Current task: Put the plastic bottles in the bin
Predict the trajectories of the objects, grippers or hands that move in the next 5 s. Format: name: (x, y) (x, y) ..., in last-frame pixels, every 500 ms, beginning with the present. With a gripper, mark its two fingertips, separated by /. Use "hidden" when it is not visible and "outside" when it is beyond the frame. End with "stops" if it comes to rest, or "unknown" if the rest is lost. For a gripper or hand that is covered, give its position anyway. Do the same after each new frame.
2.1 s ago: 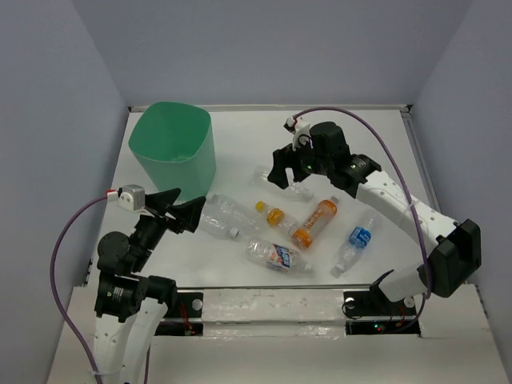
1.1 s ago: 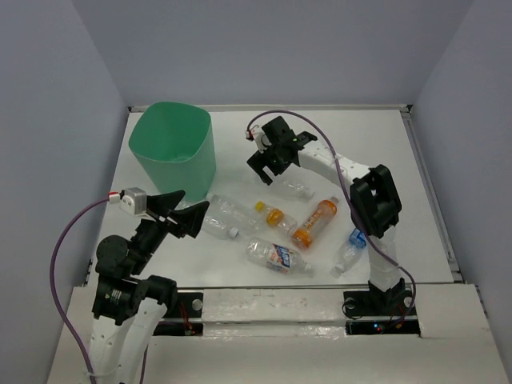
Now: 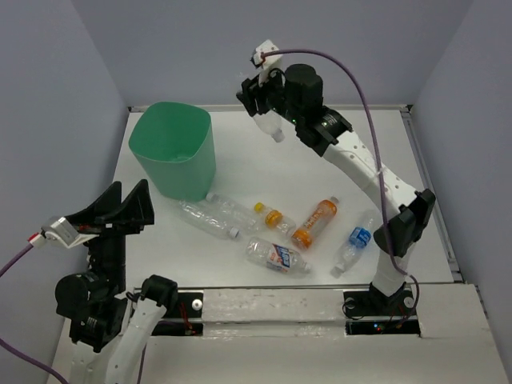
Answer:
clear bottle with white cap: (261, 108) (203, 101) (171, 141) (167, 157) (175, 151) (177, 158) (178, 159) (178, 159) (178, 159) hidden hidden
clear bottle with blue-white cap: (207, 219) (207, 219) (207, 219) (207, 222) (207, 221) (207, 220) (203, 225) (180, 176) (155, 118) hidden hidden
robot's left gripper: (119, 180)/(144, 177) (121, 181)/(146, 175) (133, 179)/(157, 172) (178, 205)/(196, 192) (181, 220)/(198, 202) (184, 220)/(201, 202) (183, 219)/(194, 207) (150, 169)/(162, 158) (146, 93)/(165, 82) (129, 98)/(151, 85) (146, 99)/(176, 84)
robot's right gripper: (236, 93)/(250, 82) (178, 63)/(189, 52) (161, 103)/(178, 87) (235, 135)/(258, 118) (269, 187)/(290, 173) (267, 193)/(286, 177) (275, 195)/(294, 179) (316, 201)/(340, 202) (343, 203)/(365, 212) (366, 206)/(389, 223) (361, 208)/(381, 226)

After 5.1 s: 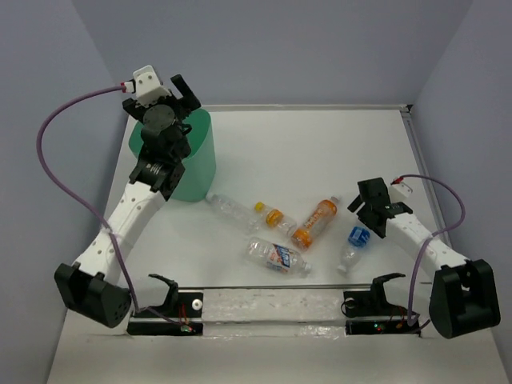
bottle with blue label: (357, 241) (356, 237) (354, 220) (271, 154) (213, 108) (185, 101) (184, 134) hidden hidden hidden hidden
robot's left gripper: (150, 97)/(180, 82) (144, 127)/(174, 118) (143, 158)/(172, 154) (104, 179)/(130, 171) (139, 192)/(165, 184) (167, 205)/(188, 197) (195, 213)/(215, 203) (210, 215)/(231, 204) (216, 210)/(234, 194) (217, 209)/(232, 196) (222, 207)/(237, 197)
robot's right gripper: (358, 210)/(379, 226) (358, 211)/(371, 222) (371, 191)/(386, 203) (255, 118)/(274, 119) (182, 65)/(202, 61) (166, 78)/(182, 73) (164, 100)/(189, 91) (250, 156)/(273, 143) (270, 208)/(290, 195) (277, 216)/(296, 203) (288, 211)/(310, 204)

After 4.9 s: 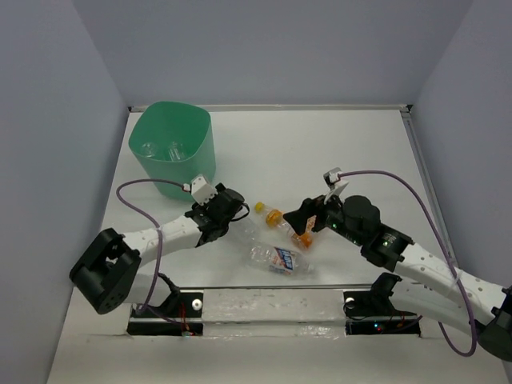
tall clear bottle with white cap: (235, 220) (237, 174) (154, 114) (154, 107) hidden (170, 127) (170, 127) (170, 127) (169, 129) (168, 133) (167, 137)
orange bottle: (315, 223) (315, 223) (315, 223) (315, 223) (316, 224) (322, 218) (309, 178) (220, 105) (182, 102) (186, 121) (185, 124)
robot's left gripper: (218, 211)/(233, 200) (214, 164)/(234, 154) (125, 107)/(146, 92) (130, 104)/(155, 91) (132, 100)/(163, 84) (142, 148)/(172, 137) (132, 168)/(160, 158) (124, 177)/(150, 165) (121, 178)/(146, 166) stops
robot's right gripper: (284, 213)/(305, 203) (305, 212)/(330, 214) (314, 212)/(338, 218) (316, 214)/(342, 221) (315, 209)/(338, 218) (324, 204)/(342, 211) (307, 157)/(328, 161) (199, 85)/(223, 76) (161, 93)/(181, 80) (166, 103)/(190, 84) (230, 141)/(251, 124)

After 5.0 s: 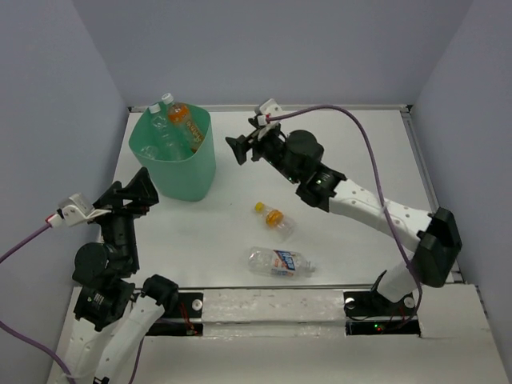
wide bottle with blue, white and orange label: (281, 262) (281, 262) (281, 262) (258, 231) (203, 140) (173, 120) (176, 132) (183, 134) stops
robot's left gripper: (118, 179)/(143, 166) (124, 176)/(150, 163) (121, 176)/(148, 162) (116, 179)/(142, 166) (109, 182)/(134, 168) (107, 183)/(132, 169) (106, 184)/(130, 170) (104, 184)/(129, 170) (149, 166)/(174, 158) (249, 205)/(270, 198) (262, 209)/(283, 198)
robot's right gripper: (226, 138)/(247, 120) (259, 235)/(273, 212) (258, 267)/(269, 243) (242, 253)/(248, 237) (173, 132)/(189, 115) (145, 97)/(161, 84) (145, 110)/(167, 92) (173, 130)/(194, 111) (265, 192)/(286, 178) (323, 186)/(350, 187) (318, 199)/(342, 197)

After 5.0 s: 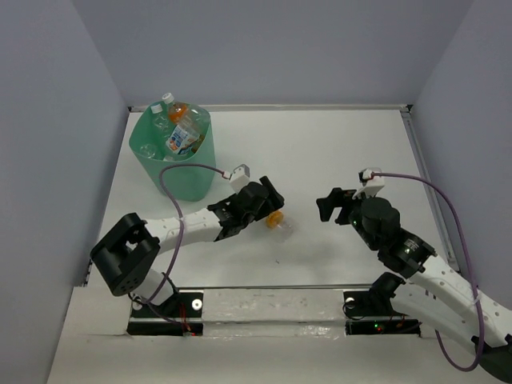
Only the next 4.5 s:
small bottle with yellow cap: (276, 219) (276, 221) (280, 223) (282, 225) (277, 225) (263, 186) (234, 143) hidden hidden (158, 144)
robot's left gripper: (261, 209)/(282, 198) (265, 212)/(285, 202) (273, 200)/(279, 198) (268, 206)/(290, 202) (275, 209)/(286, 209) (270, 184)/(281, 184) (138, 91)/(150, 82) (123, 104)/(134, 96) (121, 115)/(148, 101) (131, 98)/(165, 86)
robot's right gripper: (318, 198)/(343, 197) (313, 202)/(336, 198) (315, 203)/(337, 200) (313, 206)/(336, 204) (314, 209)/(336, 208) (314, 209)/(337, 208) (313, 210)/(334, 208) (310, 212)/(332, 209) (309, 212)/(330, 209) (316, 196)/(339, 190)

